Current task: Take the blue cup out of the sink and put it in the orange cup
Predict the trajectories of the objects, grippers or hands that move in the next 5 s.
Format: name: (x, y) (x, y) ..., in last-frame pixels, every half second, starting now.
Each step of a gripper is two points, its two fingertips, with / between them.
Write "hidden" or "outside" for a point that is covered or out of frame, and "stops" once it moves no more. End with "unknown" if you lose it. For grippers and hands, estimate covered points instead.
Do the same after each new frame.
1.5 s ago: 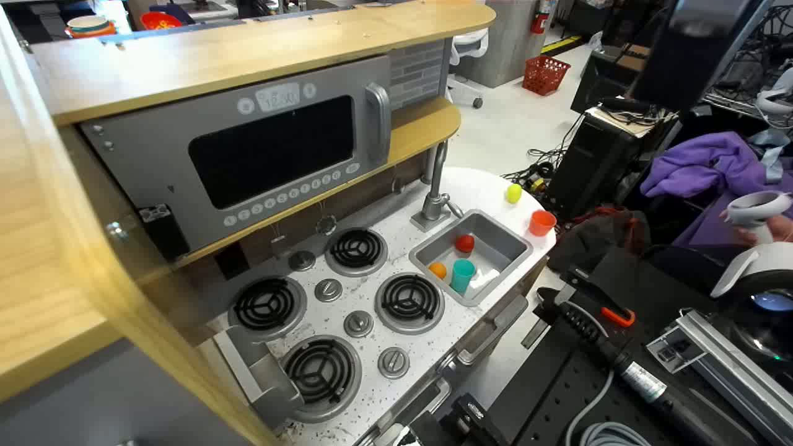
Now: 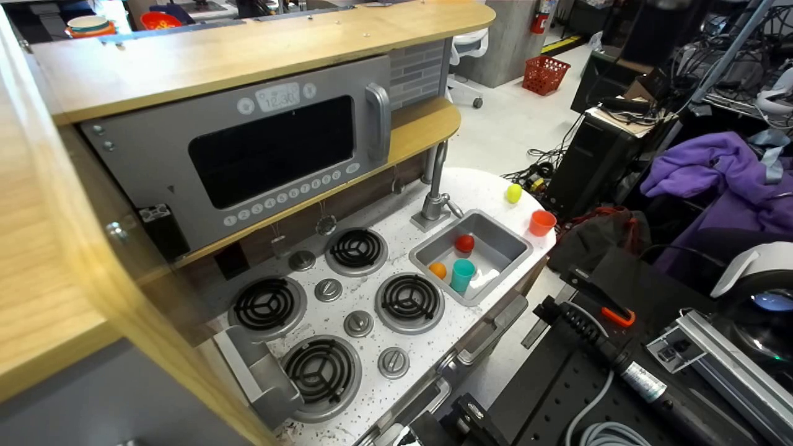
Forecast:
gripper: (672, 34)/(644, 57) (601, 34)/(563, 51) (543, 102)/(506, 122) (527, 143)/(494, 162) (521, 171)/(490, 191) (511, 190)/(484, 211) (514, 204)/(489, 226) (507, 216)/(484, 239) (496, 234)/(474, 259) (489, 238)/(467, 263) (493, 251)/(474, 272)

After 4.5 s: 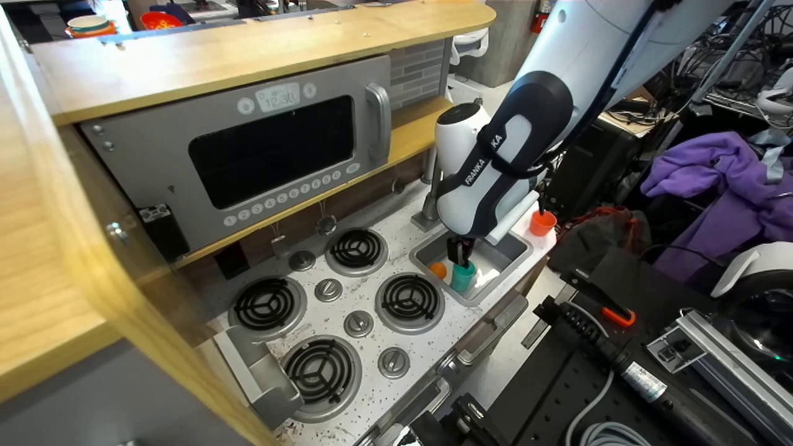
blue plastic cup: (462, 275) (466, 276) (471, 276) (471, 271) (491, 247) (513, 223) (532, 202) (545, 199) (553, 198) (546, 204) (543, 217)
gripper: (489, 239)/(467, 264) (492, 252)/(475, 273) (481, 262)/(476, 269) (479, 263)/(478, 265) (502, 242)/(500, 244) (524, 216)/(521, 218) (546, 199)/(544, 200) (568, 194)/(565, 194) (568, 197)/(565, 197) (558, 203)/(556, 203) (557, 205)/(550, 206)

